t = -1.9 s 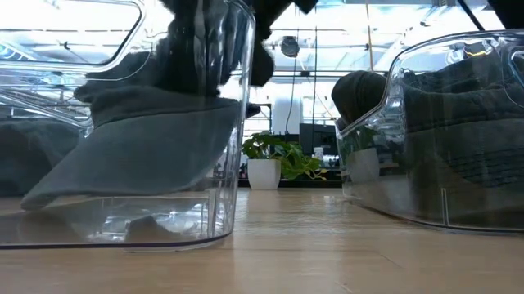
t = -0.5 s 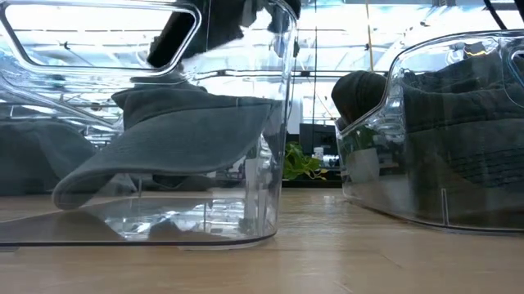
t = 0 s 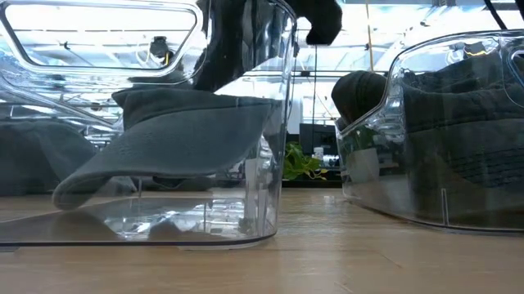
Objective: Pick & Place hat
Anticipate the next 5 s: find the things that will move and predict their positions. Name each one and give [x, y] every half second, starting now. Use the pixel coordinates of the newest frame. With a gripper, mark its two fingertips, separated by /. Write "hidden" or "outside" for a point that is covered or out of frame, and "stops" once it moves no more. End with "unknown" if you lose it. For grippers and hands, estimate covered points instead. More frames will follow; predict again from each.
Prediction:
clear plastic bin: [123, 118] [127, 118] [146, 120] [156, 120] [166, 121] [156, 122] [157, 122] [176, 126] [182, 126] [186, 127] [187, 127]
gray baseball cap: [169, 142] [173, 147] [187, 147] [189, 149] [190, 151] [188, 148] [188, 148] [196, 161] [201, 162] [205, 162] [206, 162]
right gripper: [195, 90]/[206, 91] [213, 120]/[228, 122] [224, 124]/[238, 126] [225, 119]/[237, 122] [227, 113]/[235, 117] [230, 135]/[237, 140] [211, 96]/[219, 99] [227, 136]/[238, 141] [248, 102]/[258, 107] [268, 63]/[278, 67] outside

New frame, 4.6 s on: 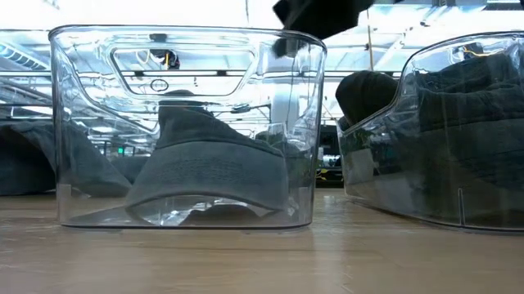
gray baseball cap: [41, 159] [41, 159] [41, 159] [41, 159] [41, 159] [41, 159] [41, 159] [41, 159] [42, 158] [44, 154] [102, 53]
left gripper: outside outside outside outside [47, 26]/[78, 49] [35, 71]/[61, 78] [15, 145]/[33, 127] [7, 155]/[26, 145] [19, 149]/[32, 146] [31, 139]/[38, 137] [82, 16]/[88, 15]

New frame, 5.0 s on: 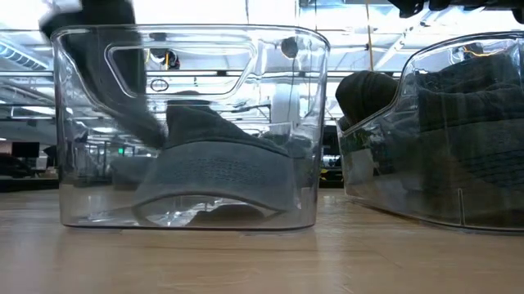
gray baseball cap: [102, 53] hidden hidden hidden hidden hidden hidden hidden [248, 12] [245, 30] [244, 34]

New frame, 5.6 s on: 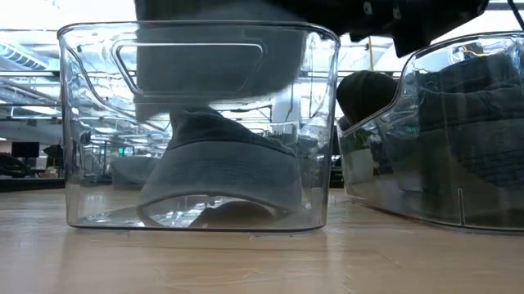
clear plastic bin: [198, 127] [198, 127] [199, 125] [200, 123] [204, 124] [213, 128] [212, 133] [208, 137] [208, 137] [208, 137] [213, 138]
gray baseball cap: [220, 163] [220, 163] [221, 163] [221, 164] [224, 165] [230, 166] [229, 167] [226, 168] [226, 168] [226, 168] [230, 170]
gray baseball cap: [219, 29] [224, 57] [224, 64] [224, 72] [224, 78] [224, 85] [221, 89] [222, 99] [232, 116] [234, 119] [239, 129]
right gripper: [244, 0]/[247, 4] [242, 7]/[246, 16] [245, 18]/[249, 27] [248, 30]/[253, 38] [252, 41]/[258, 49] [258, 51]/[263, 59] [256, 57]/[262, 65] [254, 53]/[269, 62] [269, 19]/[284, 15] [249, 6]/[260, 3] [250, 56]/[261, 57]

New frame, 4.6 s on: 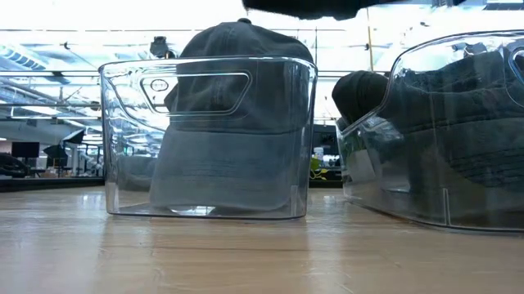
clear plastic bin: [208, 137] [214, 139] [219, 140] [221, 139] [228, 137] stops
gray baseball cap: [226, 168] [231, 170] [236, 171] [240, 171] [248, 171] stops
gray baseball cap: [234, 119] [240, 132] [246, 143] [250, 149] [255, 152] stops
left gripper: outside outside outside outside outside outside outside outside [115, 107]/[147, 106] [125, 146]/[151, 149] [126, 170]/[150, 171]
right gripper: [243, 4]/[254, 2] [251, 69]/[263, 70] [259, 122]/[271, 126] [264, 131]/[276, 134] [272, 105]/[282, 108] [311, 40]/[321, 44] [393, 12]/[403, 16] [415, 6]/[426, 10] [409, 15]/[419, 20] stops

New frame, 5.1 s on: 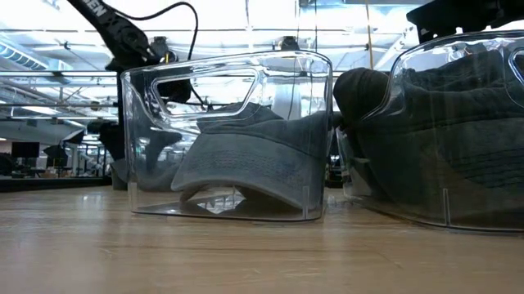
gray baseball cap: [147, 172] [149, 171] [169, 135] [195, 25] [97, 29] [139, 22] [166, 12] [164, 5] [160, 3] [178, 18] [223, 45]
left gripper: [125, 174]/[149, 174] [132, 174]/[142, 174] [144, 132]/[152, 132] [166, 22]/[174, 20] [115, 18]/[124, 16] outside outside outside outside outside outside

